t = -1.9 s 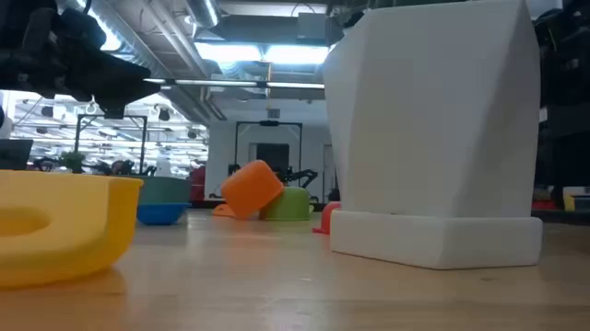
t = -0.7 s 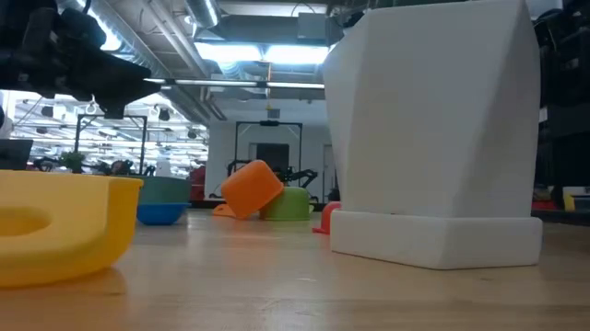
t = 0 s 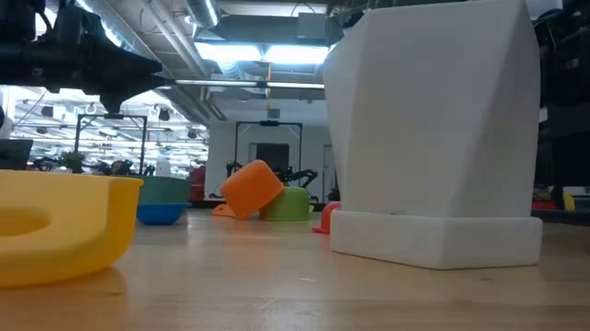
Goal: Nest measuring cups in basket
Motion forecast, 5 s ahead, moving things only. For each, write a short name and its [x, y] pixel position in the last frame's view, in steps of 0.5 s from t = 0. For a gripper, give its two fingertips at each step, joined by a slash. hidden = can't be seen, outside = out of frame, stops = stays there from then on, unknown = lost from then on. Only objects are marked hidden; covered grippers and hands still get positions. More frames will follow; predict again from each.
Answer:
robot's left gripper: [166, 79]/[163, 67] [182, 80]/[181, 68] [222, 77]/[223, 66] [257, 88]/[258, 77] [255, 144]/[257, 135] [252, 169]/[254, 160] [253, 156]/[252, 150] [237, 168]/[234, 163] [230, 199]/[226, 192] [228, 203]/[224, 197] [223, 218]/[220, 211]

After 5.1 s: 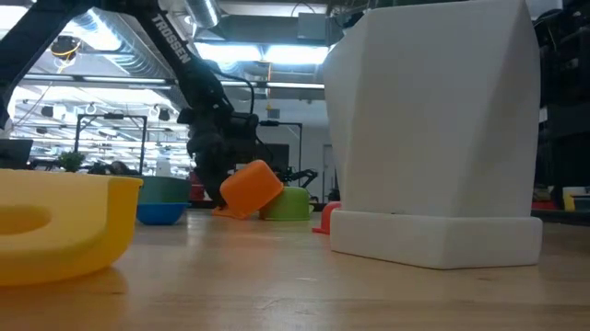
orange measuring cup: [250, 191] [260, 190] [264, 181] [263, 168] [261, 154] [254, 149] [244, 150] [239, 160] [235, 172] [232, 184] [228, 191]
robot's left gripper: [223, 218]/[220, 212] [220, 217]/[219, 215] [222, 211]/[222, 210] [219, 204]/[219, 204] [225, 165]/[225, 165] [225, 130]/[225, 130] [204, 131]/[204, 131] [198, 129]/[198, 129] [188, 154]/[188, 155] [184, 164]/[183, 166] [177, 176]/[175, 185]

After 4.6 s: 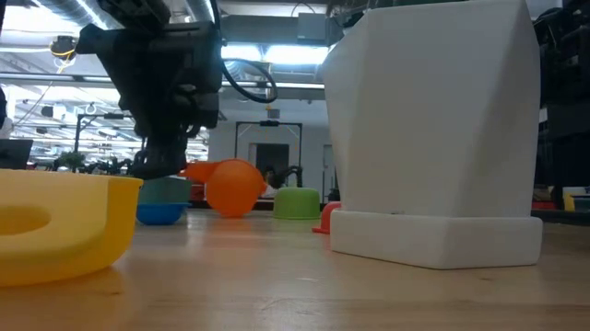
orange measuring cup: [231, 187] [227, 193] [222, 199] [246, 200] [255, 200] stops
robot's left gripper: [183, 166]/[183, 169] [175, 181]/[172, 189] [190, 185]/[188, 193] [220, 185]/[219, 191] [241, 162]/[240, 168] [266, 147]/[268, 150] [290, 124]/[294, 121] [292, 145]/[296, 140] [287, 186]/[292, 180] [292, 195]/[298, 190] [295, 196]/[300, 190]
robot's right gripper: [468, 87]/[457, 93] [468, 87]/[457, 93] [468, 87]/[457, 93] [468, 87]/[457, 93] [467, 49]/[458, 63] [454, 48]/[447, 61] [446, 65]/[439, 77] stops

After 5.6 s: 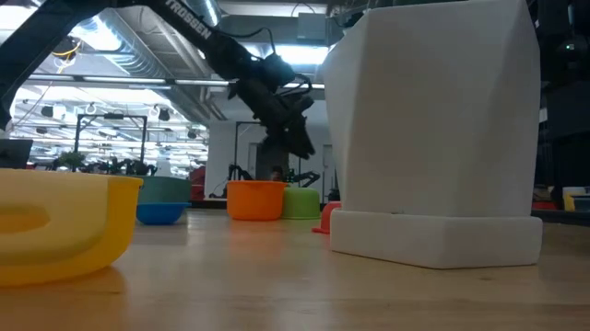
orange measuring cup: [255, 200] [255, 200] [255, 200] [255, 200] [255, 200] [251, 200] [241, 200] [232, 200] stops
lime green measuring cup: [297, 204] [297, 204] [297, 204] [297, 204] [297, 204] [293, 204] [284, 204] [275, 203] [285, 203] [297, 203] [297, 203]
robot's left gripper: [308, 157]/[313, 153] [300, 189]/[305, 185] [294, 198]/[299, 194] [292, 207]/[297, 203] [292, 208]/[297, 203] [292, 207]/[296, 204] [293, 206]/[293, 206] [290, 206]/[290, 206] [292, 197]/[292, 197] [301, 161]/[301, 161] [300, 163]/[303, 161]

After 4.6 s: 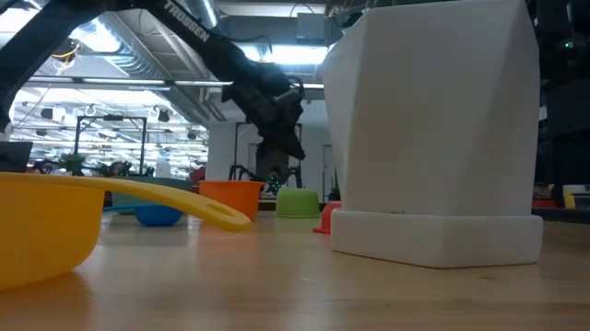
robot's left gripper: [304, 156]/[304, 156] [300, 165]/[305, 162] [298, 199]/[306, 195] [299, 204]/[307, 199] [300, 204]/[308, 197] [303, 207]/[310, 199] [303, 188]/[308, 183] [295, 139]/[298, 134] [280, 155]/[282, 149] [273, 182]/[273, 179] [275, 182]/[274, 181]
robot's right gripper: [446, 65]/[439, 77] [446, 65]/[439, 77] [446, 71]/[440, 82] [446, 72]/[440, 83] [446, 73]/[440, 84] [446, 73]/[440, 84] [440, 52]/[437, 65] [392, 64]/[398, 71] [341, 114]/[347, 121] [329, 167]/[336, 172] [325, 190]/[331, 197]

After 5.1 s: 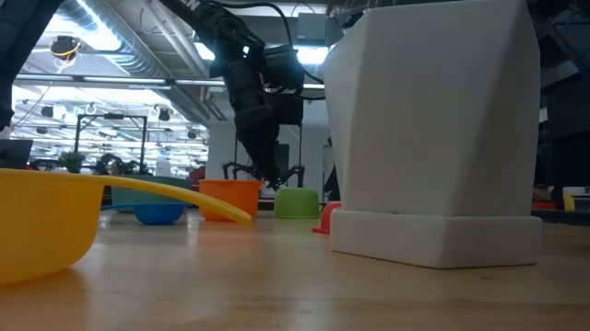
lime green measuring cup: [297, 203] [297, 203] [296, 203] [292, 203] [287, 203] [288, 203] [289, 203] [289, 198] [285, 174] [281, 150] [270, 131]
robot's left gripper: [275, 182]/[274, 180] [274, 185]/[274, 183] [275, 185]/[274, 183] [275, 185]/[274, 183] [275, 187]/[274, 185] [275, 190]/[274, 189] [274, 191]/[274, 190] [274, 191]/[273, 191] [281, 156]/[281, 155] [274, 109]/[275, 106] [271, 99]/[274, 94]
robot's right gripper: [324, 196]/[331, 202] [317, 198]/[323, 206] [313, 201]/[321, 208] [312, 203]/[319, 212] [311, 201]/[318, 211] [309, 202]/[316, 212] [309, 202]/[314, 210] [312, 206]/[312, 207] [313, 189]/[313, 189] [311, 146]/[311, 146] [291, 110]/[291, 110]

